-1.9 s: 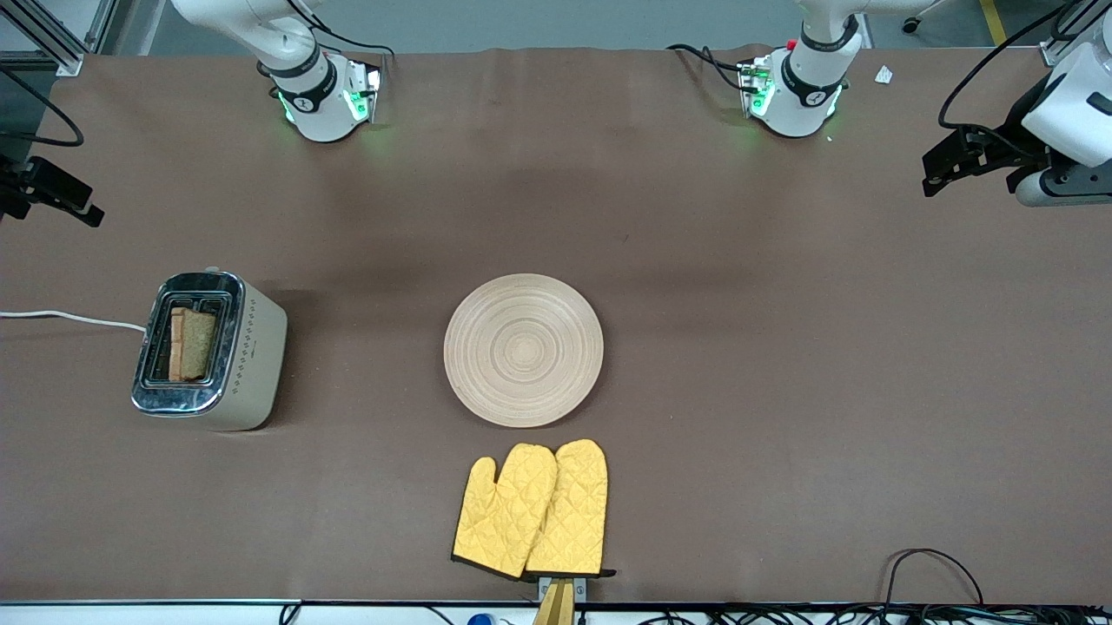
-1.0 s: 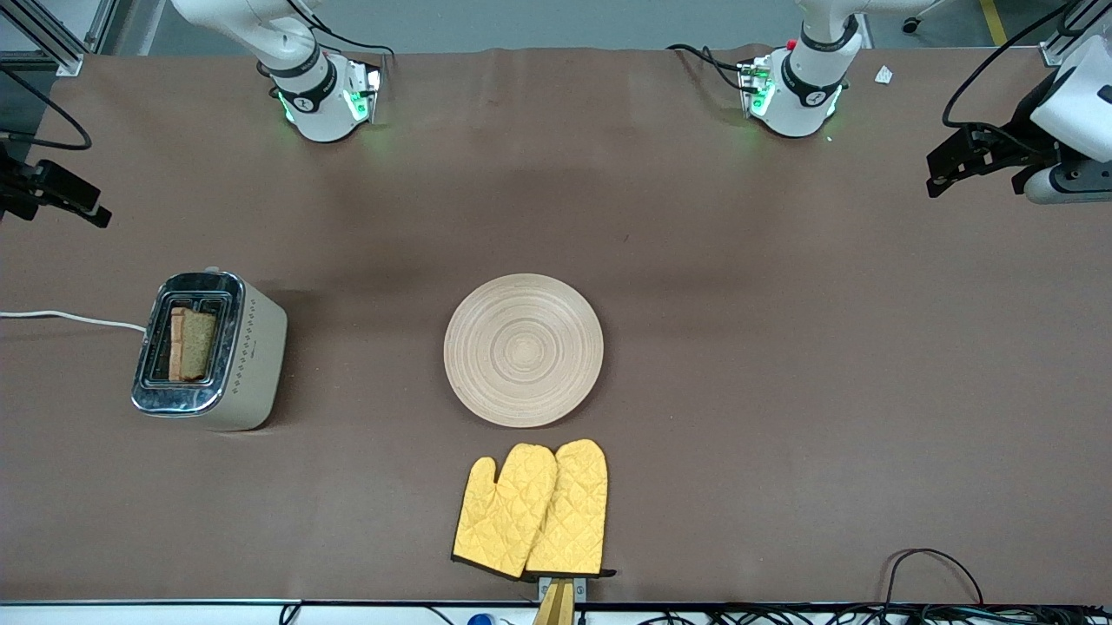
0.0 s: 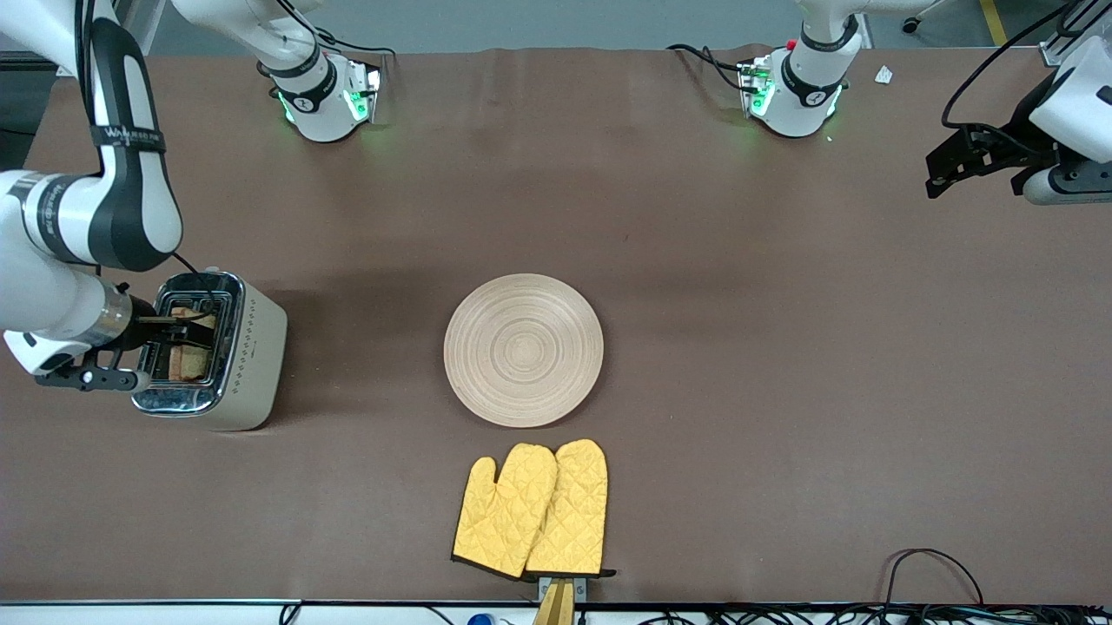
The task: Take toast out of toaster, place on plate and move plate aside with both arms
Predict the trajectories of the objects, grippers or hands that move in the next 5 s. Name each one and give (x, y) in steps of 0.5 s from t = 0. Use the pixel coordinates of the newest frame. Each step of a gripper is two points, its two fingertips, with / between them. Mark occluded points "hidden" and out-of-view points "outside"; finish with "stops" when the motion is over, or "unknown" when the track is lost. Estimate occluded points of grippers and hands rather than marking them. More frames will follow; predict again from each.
slice of toast: (193, 345) (192, 345) (173, 331) (257, 321) (380, 328) (455, 342) (519, 356) (535, 359) stops
robot's left gripper: (932, 192)/(1010, 189) (924, 192)/(1001, 191) (930, 202)/(1007, 199) (927, 213)/(1004, 212) (925, 215)/(1002, 217) (876, 232)/(942, 238) (760, 294)/(803, 304) (667, 336)/(697, 350) (624, 349)/(644, 361) (589, 346)/(606, 354) (592, 345)/(607, 352)
robot's right gripper: (151, 340)/(206, 343) (173, 346)/(191, 346) (154, 331)/(159, 331) (225, 316)/(230, 317) (398, 327)/(403, 328) (473, 335)/(480, 337) (475, 335)/(518, 349) (375, 356)/(428, 378) (205, 359)/(263, 379) (106, 339)/(167, 348) (46, 275)/(109, 279)

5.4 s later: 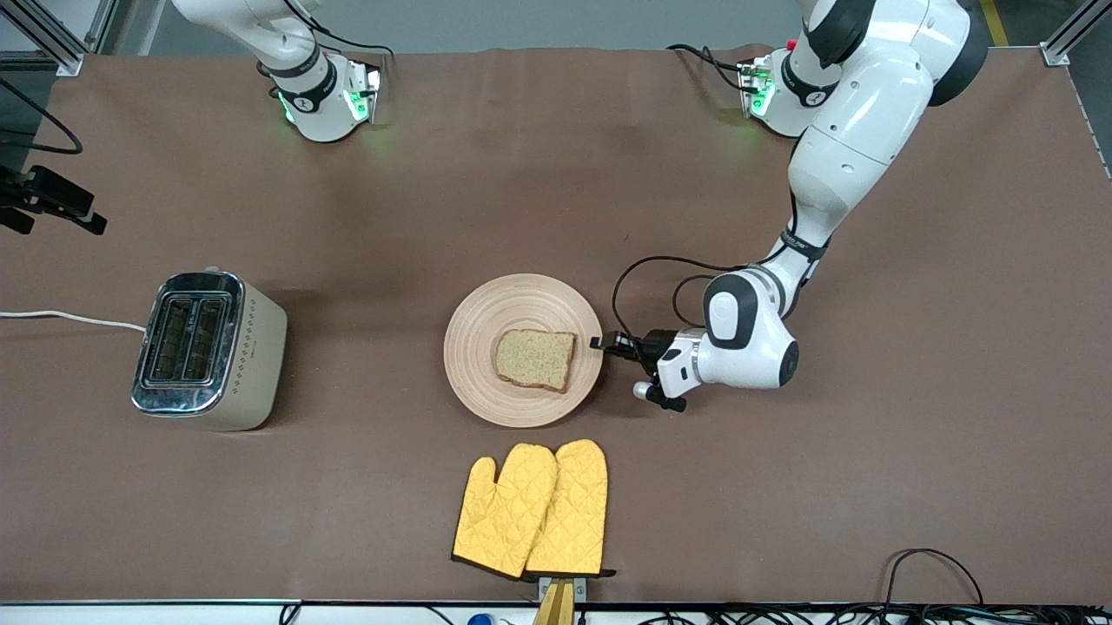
slice of toast: (535, 359) (538, 363) (576, 378) (646, 392) (732, 391) (799, 394) (814, 397) stops
round wooden plate: (523, 349) (525, 354) (564, 369) (634, 383) (720, 381) (788, 386) (805, 390) stops
robot's left gripper: (590, 342)/(599, 346) (592, 345)/(594, 346) (626, 364)/(628, 365) (712, 377)/(714, 378) (802, 375)/(803, 377) (866, 376)/(867, 377) (890, 373)/(891, 375) (953, 385)/(975, 394) (972, 402)/(1014, 406) (951, 394)/(1004, 392) (899, 358)/(962, 355)
robot's right gripper: (32, 228)/(100, 229) (38, 227)/(107, 227) (27, 224)/(104, 223) (11, 222)/(89, 222) (22, 219)/(100, 219) (17, 221)/(88, 224) (25, 221)/(96, 223) stops

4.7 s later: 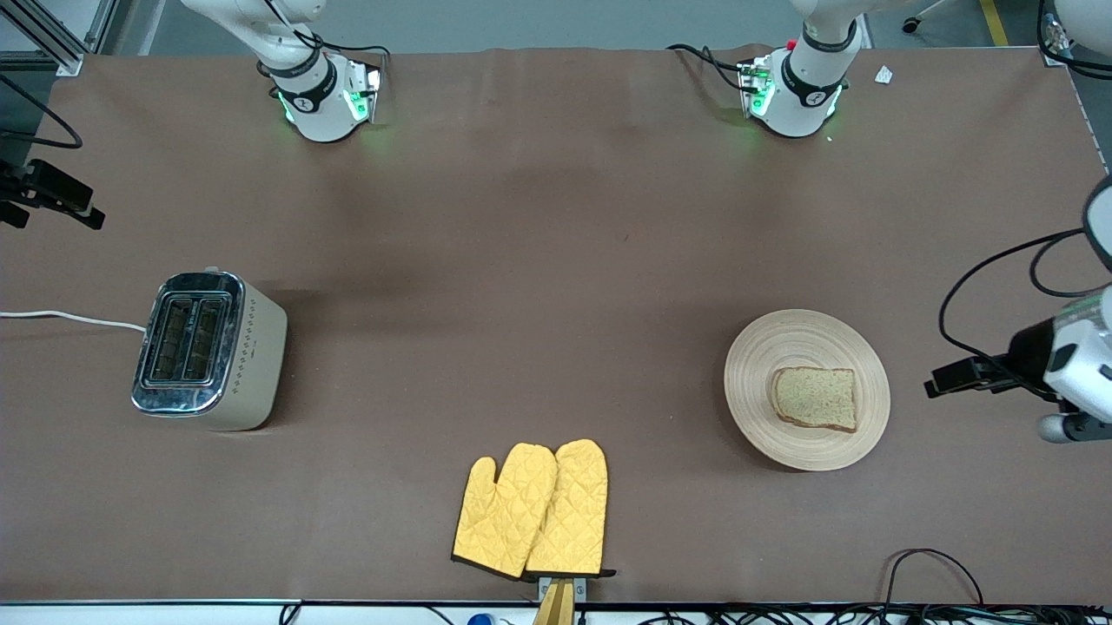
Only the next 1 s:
robot's left gripper: (931, 391)/(988, 387) (898, 328)/(963, 326) (912, 247)/(985, 250)

